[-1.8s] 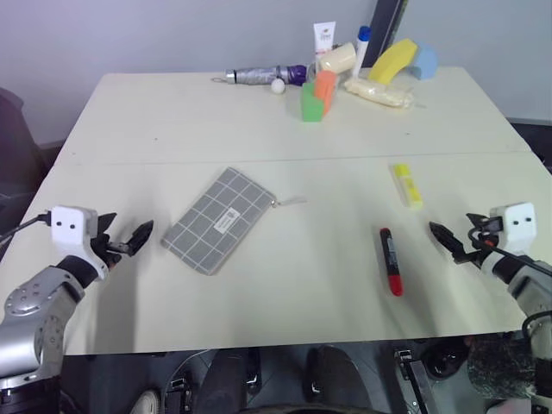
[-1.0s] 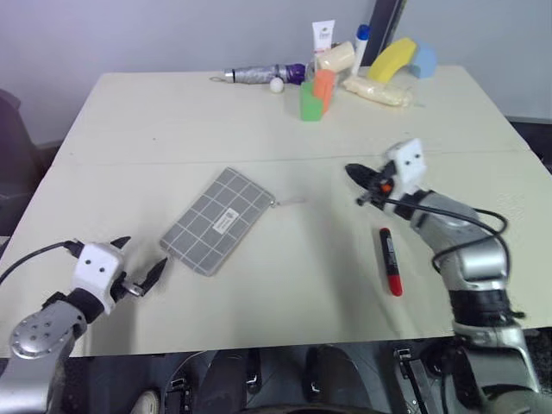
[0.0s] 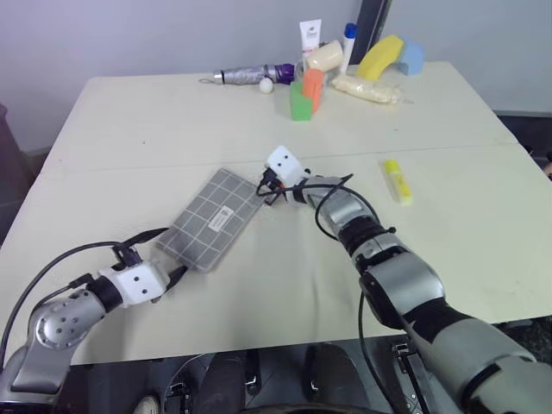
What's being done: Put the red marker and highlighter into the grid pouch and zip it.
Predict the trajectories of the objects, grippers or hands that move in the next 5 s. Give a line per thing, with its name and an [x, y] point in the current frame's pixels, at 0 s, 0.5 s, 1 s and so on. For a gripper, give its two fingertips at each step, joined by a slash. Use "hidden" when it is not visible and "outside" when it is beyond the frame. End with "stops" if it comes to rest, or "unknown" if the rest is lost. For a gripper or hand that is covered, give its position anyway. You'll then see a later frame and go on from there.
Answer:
gray grid pouch: [211, 221] [200, 224] [193, 224] [238, 195] [280, 180] [290, 184] [292, 190] [293, 201] [297, 204] [300, 205] [299, 195]
left gripper: [169, 228]/[187, 267] [173, 229]/[188, 267] [180, 242]/[180, 259] [215, 218]/[218, 223] [254, 203]/[258, 207] [267, 203]/[271, 207] [275, 206]/[279, 210] [275, 220]/[278, 224] [280, 229]/[283, 233] [285, 228]/[287, 232] [281, 219]/[284, 222]
right gripper: [262, 182]/[267, 178] [254, 194]/[258, 189] [250, 198]/[254, 193] [306, 177]/[324, 162] [319, 179]/[344, 157] [312, 190]/[328, 175] [304, 202]/[309, 198] [303, 221]/[309, 216] [319, 216]/[323, 212] [311, 221]/[315, 217] [313, 216]/[327, 202]

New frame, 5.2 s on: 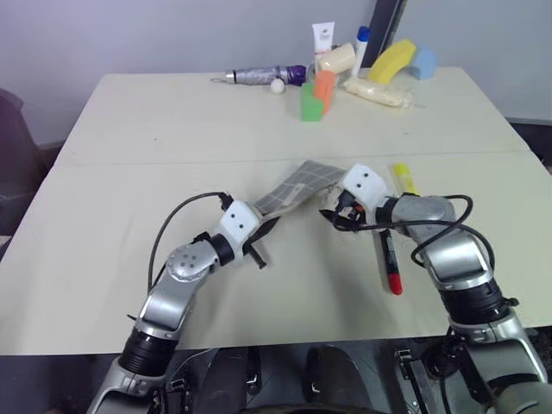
gray grid pouch: [298, 189] [302, 183] [302, 182] [300, 183] [295, 191] [290, 200] [291, 204] [297, 201] [302, 198] [301, 198] [299, 195]
left gripper: [277, 213]/[281, 216] [278, 205]/[282, 209] [277, 203]/[281, 207] [276, 205]/[280, 209] [273, 217]/[276, 221] [270, 229]/[272, 233] [274, 236]/[276, 240] [281, 234]/[283, 239] [288, 232]/[290, 237] [288, 218]/[292, 221] [287, 210]/[291, 214]
right gripper: [318, 210]/[340, 190] [324, 189]/[337, 179] [319, 192]/[332, 184] [314, 192]/[332, 182] [314, 198]/[326, 190] [314, 204]/[321, 199] [317, 211]/[322, 207] [309, 217]/[313, 212] [300, 222]/[304, 218] [313, 217]/[317, 211] [303, 221]/[308, 216]

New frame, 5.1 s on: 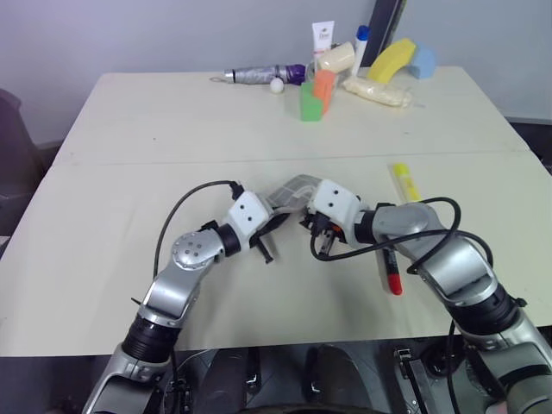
gray grid pouch: [298, 195] [297, 192] [297, 191] [300, 191] [300, 193] [297, 195] [294, 202] [293, 214] [293, 212] [292, 209] [295, 189]
left gripper: [286, 210]/[291, 213] [277, 214]/[280, 217] [278, 212]/[282, 214] [277, 210]/[281, 212] [275, 210]/[279, 213] [271, 211]/[275, 214] [267, 217]/[271, 220] [262, 225]/[267, 232] [257, 220]/[267, 237] [253, 214]/[263, 232] [259, 199]/[263, 202]
right gripper: [299, 223]/[304, 217] [320, 199]/[324, 195] [317, 204]/[327, 192] [316, 220]/[332, 194] [327, 227]/[343, 198] [337, 218]/[355, 193] [336, 212]/[353, 185] [335, 211]/[345, 190] [328, 209]/[333, 202] [326, 207]/[332, 201] [340, 201]/[350, 189]

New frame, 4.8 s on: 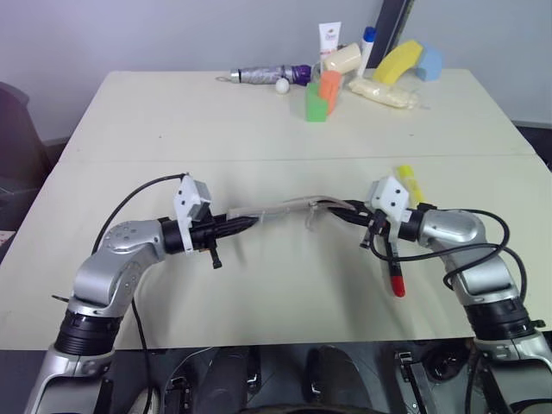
gray grid pouch: [292, 208] [298, 160] [306, 156] [308, 156] [310, 182] [317, 198] [311, 188] [304, 179] [308, 177] [316, 179] [318, 182]
red and black marker: [394, 263] [394, 263] [394, 263] [394, 263] [394, 263] [394, 263] [394, 263] [394, 263] [394, 245] [394, 223] [385, 210]
left gripper: [255, 216]/[260, 219] [265, 174]/[269, 176] [276, 173]/[280, 174] [276, 172]/[280, 174] [282, 191]/[286, 196] [289, 208]/[292, 214] [282, 200]/[285, 205] [275, 191]/[279, 196] [279, 190]/[283, 195] [286, 191]/[290, 197] [289, 196]/[292, 202]
right gripper: [327, 208]/[332, 202] [360, 191]/[378, 170] [317, 160]/[339, 148] [315, 161]/[321, 158] [301, 194]/[305, 191] [289, 225]/[293, 221] [322, 224]/[336, 210] [354, 223]/[379, 200] [385, 233]/[404, 219] [396, 234]/[405, 225] [386, 219]/[394, 210]

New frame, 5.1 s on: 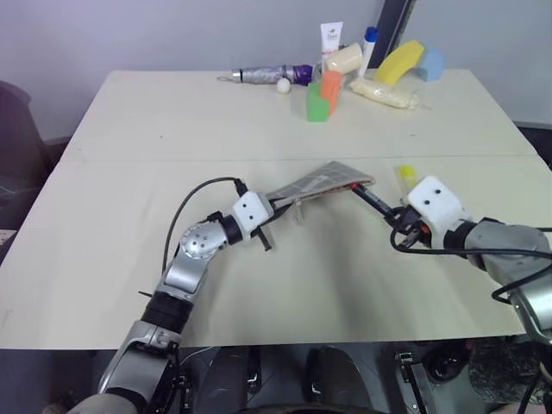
gray grid pouch: [318, 183] [315, 197] [304, 195] [312, 199] [321, 208] [316, 188] [304, 173] [300, 172] [302, 173] [306, 179] [312, 201]
red and black marker: [384, 209] [371, 223] [345, 225] [356, 215] [332, 223] hidden hidden hidden hidden hidden hidden
yellow highlighter: [412, 188] [412, 188] [412, 188] [412, 188] [412, 188] [412, 188] [408, 185] [403, 181] [361, 188] [353, 191] [350, 217]
left gripper: [289, 198]/[292, 203] [289, 206]/[292, 213] [289, 219]/[292, 226] [286, 220]/[289, 226] [292, 221]/[295, 229] [284, 200]/[288, 205] [278, 187]/[283, 191] [275, 187]/[279, 191] [277, 188]/[281, 191] [280, 196]/[285, 199] [284, 218]/[287, 224]
right gripper: [384, 217]/[392, 209] [378, 230]/[382, 222] [357, 231]/[360, 222] [368, 222]/[371, 214] [332, 228]/[336, 220] [380, 208]/[402, 193] [400, 200]/[419, 185] [406, 198]/[417, 187] [365, 203]/[377, 188] [358, 206]/[370, 192] [353, 227]/[361, 210]

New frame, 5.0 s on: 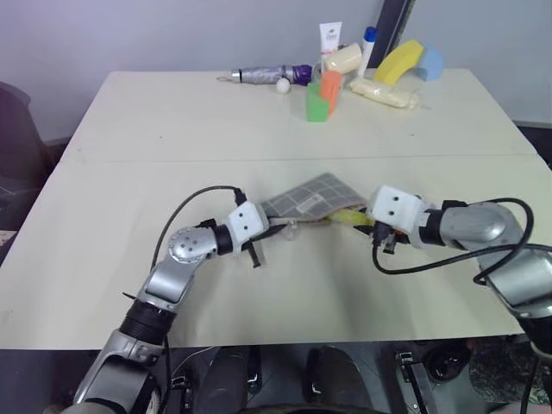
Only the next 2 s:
gray grid pouch: [312, 201] [315, 205] [321, 154] [323, 158] [318, 170]
yellow highlighter: [350, 217] [334, 214] hidden hidden hidden
left gripper: [284, 218]/[287, 224] [289, 222]/[292, 229] [296, 173]/[300, 175] [298, 178]/[303, 179] [288, 178]/[293, 179]
right gripper: [353, 227]/[361, 210] [332, 236]/[347, 204] [326, 205]/[347, 169] [298, 184]/[306, 174] [346, 151]/[351, 146]

